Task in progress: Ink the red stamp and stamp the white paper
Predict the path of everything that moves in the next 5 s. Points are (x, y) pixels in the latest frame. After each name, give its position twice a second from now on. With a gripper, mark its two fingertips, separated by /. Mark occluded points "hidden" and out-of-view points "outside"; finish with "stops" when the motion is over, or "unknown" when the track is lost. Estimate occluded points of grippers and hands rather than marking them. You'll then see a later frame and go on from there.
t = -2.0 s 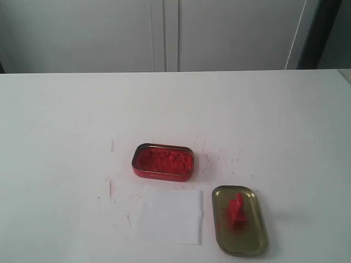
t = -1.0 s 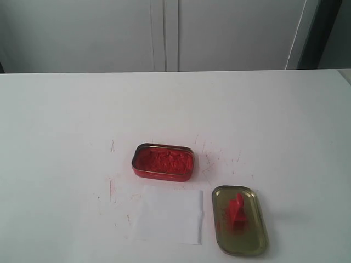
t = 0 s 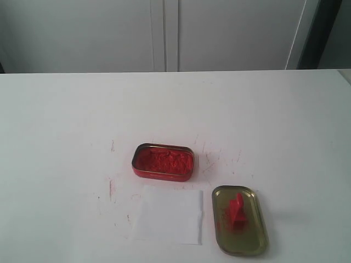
robot's right gripper: outside outside outside outside outside outside outside outside outside (319, 201)/(319, 201) (275, 192)/(275, 192)

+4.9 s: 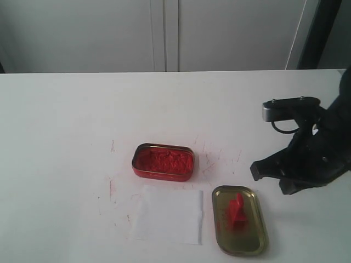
red stamp: (237, 211) (237, 211) (237, 211) (237, 211) (237, 211) (237, 211) (233, 197) (221, 167) (196, 156) (178, 149) (179, 153)
robot's right gripper: (284, 195)/(284, 195) (247, 191)/(247, 191) (237, 199)/(239, 198) (229, 200)/(244, 199) (229, 209)/(244, 208) (233, 214)/(239, 213) (232, 209)/(239, 208) (218, 165)/(224, 164) (177, 146)/(182, 144) (176, 153)/(182, 152) (177, 158)/(182, 156)

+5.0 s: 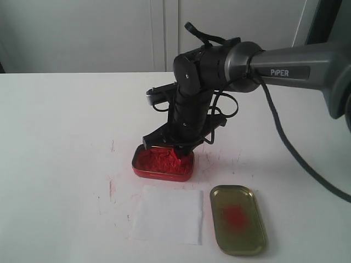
red stamp: (179, 153) (180, 157) (180, 157) (180, 156) (180, 154) (178, 148) (178, 145) (177, 143) (176, 141) (176, 144) (180, 158)
red ink tin: (163, 162) (163, 162) (163, 162) (163, 162) (162, 160) (161, 156) (160, 155) (160, 153) (162, 156) stops
robot's right gripper: (177, 158)/(182, 156) (177, 165)/(182, 163) (179, 169)/(184, 167) (176, 163)/(182, 161) (174, 154)/(179, 152) (173, 149)/(179, 147) (173, 149)/(179, 147) (173, 146)/(178, 144) (173, 145)/(179, 144) (175, 148)/(180, 146) (176, 161)/(181, 158)

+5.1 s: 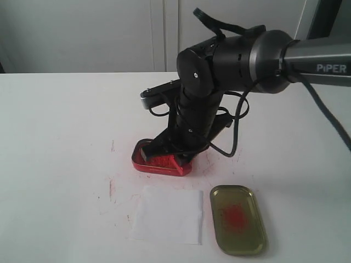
red stamp: (180, 161) (175, 182) (170, 203) (169, 203) (169, 204) (168, 206) stops
robot's right gripper: (178, 165)/(184, 162) (171, 196)/(177, 192) (167, 205)/(172, 201) (166, 205)/(172, 201) (165, 207)/(170, 203) (165, 212)/(170, 208) (168, 219)/(173, 215) (169, 222)/(174, 218) (168, 221)/(174, 217) (166, 217)/(172, 213) (166, 213)/(172, 209)

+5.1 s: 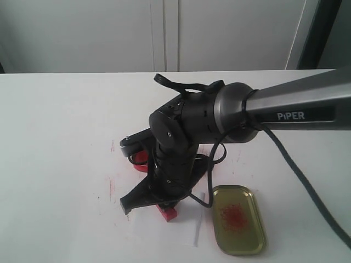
red stamp: (167, 208) (169, 200) (171, 189) (173, 178) (156, 174) (139, 170) (120, 174) (109, 185) (113, 188) (118, 183) (122, 183)
white paper: (168, 215) (169, 211) (171, 206) (173, 201) stops
robot's right gripper: (166, 213)/(172, 209) (168, 202)/(174, 199) (170, 183)/(176, 180) (168, 180)/(174, 177) (166, 178)/(172, 175) (143, 172)/(149, 170) (103, 180)/(109, 180) (98, 183)/(104, 184) (101, 191)/(106, 192) (108, 183)/(113, 185) (111, 183)/(119, 187)

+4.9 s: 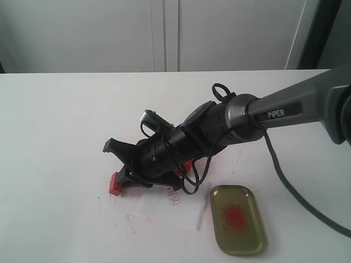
red stamp: (122, 183) (125, 184) (126, 184) (129, 184) stops
robot's right gripper: (112, 184)/(117, 187) (108, 179)/(124, 188) (111, 176)/(131, 185) (120, 180)/(140, 187) (122, 173)/(142, 180) (119, 163)/(140, 171) (123, 163)/(135, 166) (135, 170)/(135, 170) (161, 164)/(161, 164) (190, 154)/(190, 154) (226, 152)/(226, 152)

